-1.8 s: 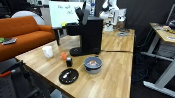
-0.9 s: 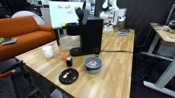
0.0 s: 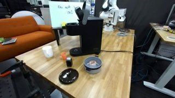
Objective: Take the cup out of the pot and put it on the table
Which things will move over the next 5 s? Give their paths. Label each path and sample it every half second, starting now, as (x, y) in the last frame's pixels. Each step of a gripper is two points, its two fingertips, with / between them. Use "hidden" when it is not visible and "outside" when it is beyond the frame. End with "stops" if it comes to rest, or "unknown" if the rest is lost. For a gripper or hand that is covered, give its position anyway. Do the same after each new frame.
gripper: outside outside outside/(63, 1) (67, 0)/(68, 5) (67, 1)/(68, 5) (75, 13)/(76, 14) (82, 28)/(83, 26) (83, 31)/(84, 29) (83, 31)/(84, 29) (87, 39)/(88, 35) (91, 52)/(92, 47)

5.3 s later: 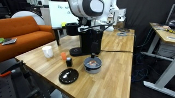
gripper: (92, 58)/(93, 53) (92, 59)/(93, 54) (94, 58)/(94, 53) (93, 61)/(93, 55) (93, 61)/(94, 55) (89, 65)/(91, 59) (89, 65)/(90, 59) (90, 65)/(91, 58) (90, 67)/(92, 61) (91, 68)/(92, 62) (92, 68)/(92, 63)

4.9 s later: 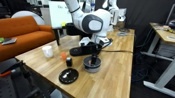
small white coffee pod cup: (92, 64) (92, 64) (92, 64) (86, 58) (81, 53) (73, 49) (61, 50) (55, 54) (56, 60) (57, 62) (58, 62)
gripper: (91, 68)/(92, 63) (92, 67)/(93, 64) (93, 66)/(93, 65) (98, 59)/(98, 58) (90, 52)/(90, 50) (75, 49)/(75, 48) (63, 50)/(63, 49) (56, 55)/(56, 53) (58, 63)/(58, 61) (60, 63)/(60, 61) (64, 62)/(63, 56)

